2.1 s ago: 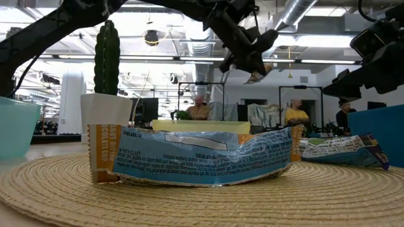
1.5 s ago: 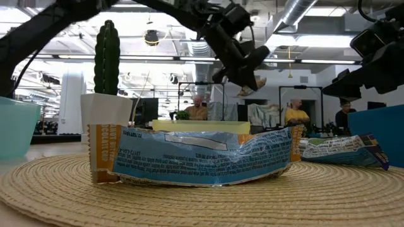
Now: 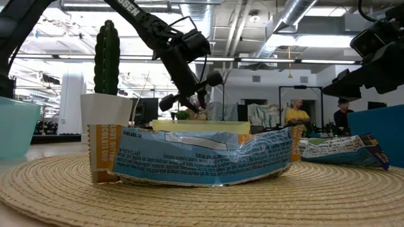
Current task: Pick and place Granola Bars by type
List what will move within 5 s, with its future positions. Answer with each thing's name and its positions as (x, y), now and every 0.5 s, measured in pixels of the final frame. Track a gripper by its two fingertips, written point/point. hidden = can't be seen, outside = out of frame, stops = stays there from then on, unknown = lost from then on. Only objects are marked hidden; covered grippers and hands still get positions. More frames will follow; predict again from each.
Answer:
robot's left gripper: (203, 116)/(205, 115) (193, 122)/(198, 120) (192, 123)/(199, 120) (212, 112)/(218, 108) (264, 65)/(267, 57) outside outside outside outside (159, 31)/(152, 4) (183, 88)/(184, 67)

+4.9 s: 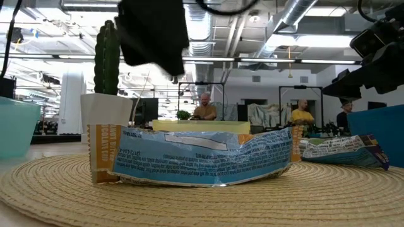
blue and orange granola bar: (194, 156) (194, 156) (194, 156) (199, 155) (237, 145) (270, 105) (303, 91) hidden (319, 10) (288, 44) (253, 77)
robot's left gripper: (175, 70)/(175, 46) (198, 107)/(202, 83) (198, 164)/(202, 163) (200, 171)/(203, 175) (248, 131)/(250, 128) (268, 103)/(268, 103) (336, 55)/(336, 55) outside outside (291, 43)/(291, 43) (238, 83)/(238, 83)

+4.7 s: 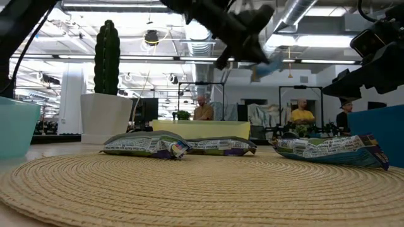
blue and orange granola bar: (267, 67) (243, 84) (219, 102) (211, 117) hidden hidden hidden hidden hidden hidden hidden
robot's left gripper: (269, 62)/(269, 62) (228, 90)/(228, 90) (223, 101)/(223, 101) (211, 124)/(211, 124) (209, 127)/(210, 127) (210, 127)/(215, 124) (246, 85)/(250, 80) (260, 24)/(258, 16) (216, 34)/(209, 29) (159, 87)/(148, 84) (146, 119)/(132, 120)

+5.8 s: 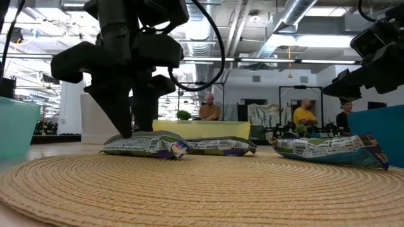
green, blue and purple granola bar: (146, 145) (148, 148) (154, 147) (163, 116) (172, 84) (208, 8) (217, 8) (218, 6) (224, 7) stops
robot's left gripper: (145, 136)/(126, 137) (142, 155)/(129, 157) (142, 156)/(137, 157) (144, 134)/(141, 134) (159, 95)/(157, 94) (210, 19)/(210, 15) (222, 12)/(223, 9) (223, 10)/(225, 7) (234, 11)/(236, 8) stops
robot's right gripper: (340, 84)/(321, 92) (340, 84)/(321, 92) (340, 84)/(321, 92) (340, 84)/(321, 92) (340, 85)/(321, 92) (335, 85)/(319, 92) (318, 53)/(310, 72) (306, 40)/(304, 63) (278, 7)/(277, 30) outside/(242, 15) outside/(229, 11)

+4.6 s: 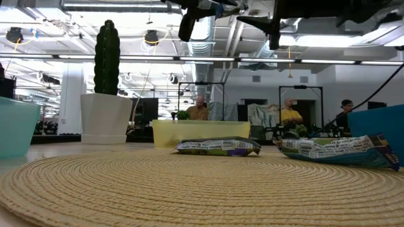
green, blue and purple granola bar: (225, 8) (225, 9) (252, 12) (296, 18) (340, 24) (389, 28) hidden hidden hidden hidden hidden
robot's left gripper: (235, 10)/(237, 7) (235, 12)/(236, 8) (233, 15)/(237, 6) (228, 30)/(238, 7) (223, 41)/(234, 19) (220, 46)/(231, 25) (219, 47)/(230, 27) (218, 48)/(229, 28) (216, 51)/(227, 31) (215, 52)/(227, 32) (221, 44)/(232, 24)
robot's right gripper: outside/(238, 15) outside/(229, 10) (229, 3)/(229, 7) (240, 14)/(240, 17) (305, 20)/(303, 25) outside outside outside outside outside outside

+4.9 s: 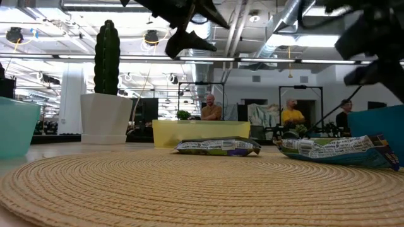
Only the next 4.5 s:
robot's left gripper: (216, 51)/(228, 31) (204, 23)/outside (125, 22)/outside (106, 32)/(85, 14) (105, 53)/(88, 39) stops
robot's right gripper: outside (397, 73)/(374, 83) (366, 65)/(349, 75) (343, 69)/(334, 77) (310, 55)/(305, 65) (271, 58)/(269, 65) (228, 59)/(229, 65) (215, 80)/(217, 86) (220, 112)/(222, 115) (216, 141)/(219, 139)

